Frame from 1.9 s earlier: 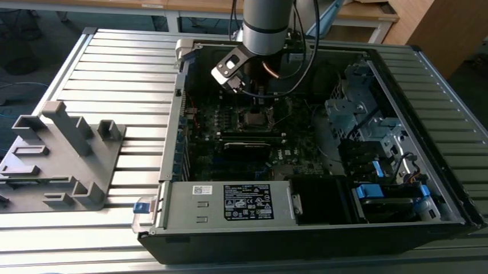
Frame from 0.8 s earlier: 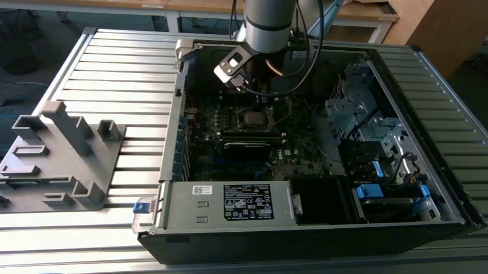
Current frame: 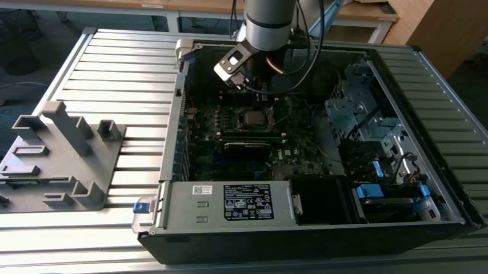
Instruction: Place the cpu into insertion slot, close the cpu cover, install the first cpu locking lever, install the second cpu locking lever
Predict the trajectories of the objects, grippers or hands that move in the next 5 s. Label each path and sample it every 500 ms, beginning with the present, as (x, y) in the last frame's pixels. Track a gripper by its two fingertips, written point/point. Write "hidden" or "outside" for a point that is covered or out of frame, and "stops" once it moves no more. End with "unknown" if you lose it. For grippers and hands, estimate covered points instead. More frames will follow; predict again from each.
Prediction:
gripper: (257, 110)/(257, 110) (257, 109)/(257, 109) (258, 109)/(257, 109) (258, 108)/(258, 108) (258, 108)/(258, 108) (258, 108)/(258, 108) (260, 108)/(260, 108) (264, 108)/(264, 108) (266, 108)/(265, 108) stops

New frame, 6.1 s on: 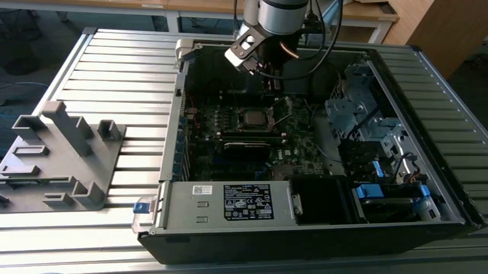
gripper: (267, 101)/(267, 101) (267, 101)/(267, 101) (271, 101)/(271, 101) (277, 101)/(277, 101) (283, 102)/(283, 101) (288, 102)/(288, 102) (293, 102)/(293, 102) (297, 102)/(297, 102) stops

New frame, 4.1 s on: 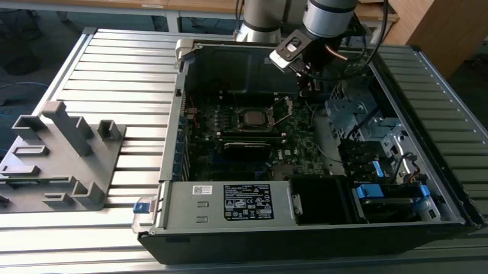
metal CPU socket cover: (281, 111) (281, 111) (281, 111) (281, 111) (281, 111) (281, 111) (279, 111) (277, 110) (274, 109) (270, 110) (257, 117)
gripper: (300, 102)/(300, 102) (301, 102)/(301, 102) (300, 104)/(300, 104) (299, 106)/(299, 106) (299, 108)/(299, 107) (299, 108)/(299, 108) (298, 108)/(298, 108) (294, 108)/(293, 107) (286, 107)/(286, 107) (277, 107)/(277, 107) (269, 107)/(269, 107)

